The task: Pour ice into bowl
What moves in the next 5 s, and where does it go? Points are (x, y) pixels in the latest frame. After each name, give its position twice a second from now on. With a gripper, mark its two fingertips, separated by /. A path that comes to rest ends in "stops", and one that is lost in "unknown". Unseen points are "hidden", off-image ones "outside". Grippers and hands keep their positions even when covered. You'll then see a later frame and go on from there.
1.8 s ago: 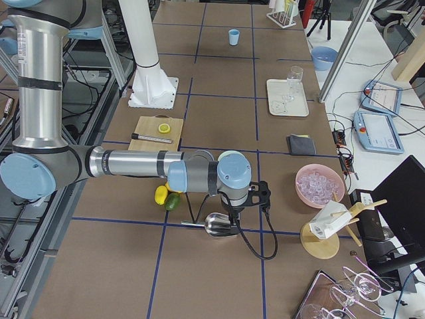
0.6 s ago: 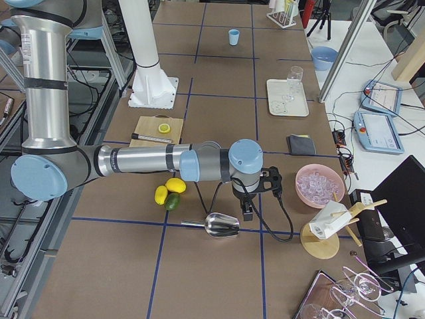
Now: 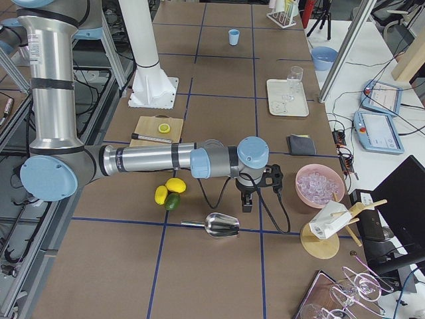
pale green bowl: hidden hidden (232, 163) (232, 163) (232, 162) (232, 161) (236, 141) (240, 117) (241, 90) (240, 77) (238, 68)
robot's left gripper: outside outside/(231, 2) outside/(231, 3) outside/(232, 3) outside/(231, 4) (231, 2)/(230, 8) (226, 18)/(226, 23) (220, 26)/(220, 32) (219, 30)/(220, 36) (223, 29)/(224, 35) (225, 32)/(225, 38)
robot's right gripper: (244, 184)/(245, 207) (246, 166)/(245, 186) (237, 157)/(236, 174) (230, 163)/(230, 180) (230, 172)/(229, 185) (230, 171)/(230, 173) (232, 153)/(232, 154) (239, 125)/(239, 126) (235, 96)/(234, 97) (233, 81)/(232, 81) (233, 78)/(233, 79)

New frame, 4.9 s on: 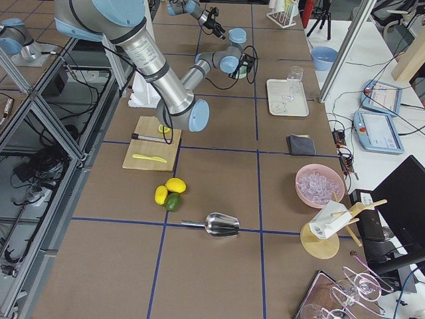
light blue cup: hidden hidden (234, 37) (234, 37) (234, 37) (234, 37) (235, 36) (235, 35) (236, 35) (240, 30) (244, 27)
robot's left gripper: (225, 32)/(225, 38) (225, 32)/(225, 39) (226, 35)/(226, 42) (227, 35)/(227, 42) (229, 35)/(229, 42) (232, 34)/(232, 41) (233, 34)/(234, 42) (234, 35)/(235, 42) (236, 36)/(237, 43) (243, 30)/(243, 36) (247, 26)/(247, 32)
robot's right gripper: (234, 78)/(233, 78) (233, 78)/(232, 78) (230, 74)/(227, 80) (231, 66)/(227, 77) (232, 65)/(228, 76) (232, 62)/(228, 73) (237, 71)/(233, 82) (240, 78)/(237, 89) (241, 80)/(238, 90) (242, 80)/(238, 91) (238, 83)/(235, 95)

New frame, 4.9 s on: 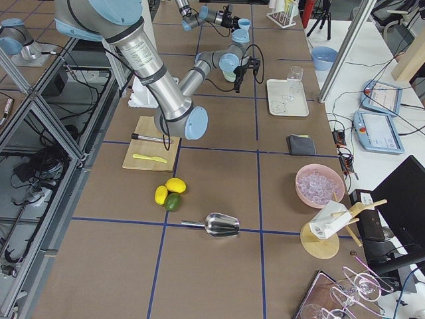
light blue cup: (244, 26) (244, 32) (244, 38) (243, 43) (238, 48) (235, 50) (235, 51) (236, 49) stops
robot's left gripper: (247, 26)/(246, 32) (250, 29)/(248, 37) (253, 35)/(251, 44) (247, 44)/(244, 53) (243, 47)/(239, 57) (243, 46)/(239, 56) (242, 46)/(239, 54) (242, 45)/(239, 52) (242, 45)/(240, 52) (242, 44)/(240, 50) (242, 41)/(240, 49)
robot's right gripper: (240, 81)/(237, 92) (233, 89)/(230, 101) (231, 96)/(228, 109) stops

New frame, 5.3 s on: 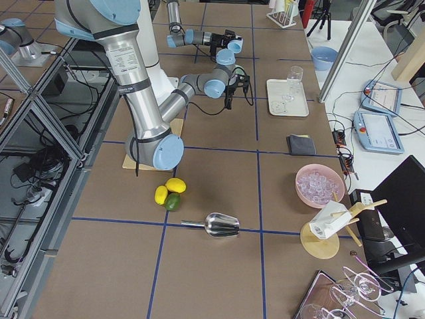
light blue cup: (235, 45) (234, 47) (233, 48) (233, 46) (232, 44) (232, 39) (231, 34) (230, 31) (230, 33) stops
robot's left gripper: (242, 40)/(240, 49) (241, 43)/(238, 54) (240, 47)/(236, 57) (239, 48)/(236, 56) (238, 44)/(236, 51) (235, 32)/(233, 38) (234, 29)/(233, 34) (234, 31)/(233, 36) (234, 35)/(233, 40) stops
robot's right gripper: (232, 95)/(229, 109) (232, 94)/(229, 108) (232, 94)/(229, 107) (231, 94)/(229, 107) (230, 92)/(228, 106) (228, 91)/(225, 105) (228, 87)/(225, 100) (229, 83)/(226, 96) (229, 82)/(226, 95) (226, 81)/(223, 94) (225, 80)/(222, 93)

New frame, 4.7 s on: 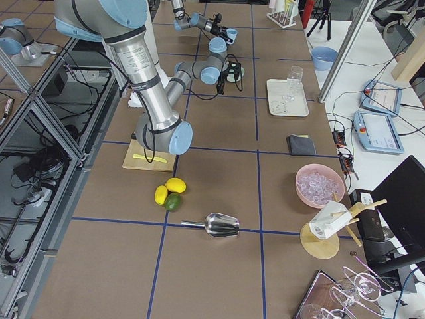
robot's left gripper: (234, 35)/(233, 41) (234, 35)/(232, 42) (233, 33)/(231, 39) (231, 33)/(229, 40) (230, 32)/(228, 38) (233, 27)/(231, 34) (235, 25)/(232, 32) (237, 22)/(234, 29) (240, 20)/(237, 27) (240, 20)/(237, 27) (245, 13)/(241, 20)
robot's right gripper: (225, 81)/(222, 93) (226, 79)/(223, 91) (228, 78)/(225, 90) (228, 78)/(224, 90) (227, 80)/(224, 91) (227, 77)/(224, 88) (229, 74)/(226, 85) (233, 75)/(230, 86) (234, 73)/(231, 84) (232, 78)/(232, 80) (233, 73)/(233, 74)

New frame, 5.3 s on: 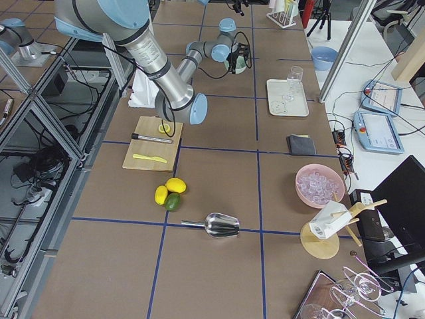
pale green bowl: (236, 64) (238, 83) (240, 102) (237, 127) (227, 157) (225, 168) (224, 175) hidden hidden hidden hidden
robot's left gripper: (247, 7)/(243, 15) (247, 1)/(242, 9) outside/(243, 0) outside outside outside outside outside outside outside outside
robot's right gripper: (234, 73)/(234, 73) (238, 84)/(238, 85) (243, 106)/(243, 107) (240, 140)/(240, 141) (227, 168)/(227, 169) (224, 181)/(224, 182) (230, 179)/(230, 191) (233, 187)/(236, 205) (228, 188)/(230, 210) (225, 191)/(226, 215) (226, 195)/(226, 219)

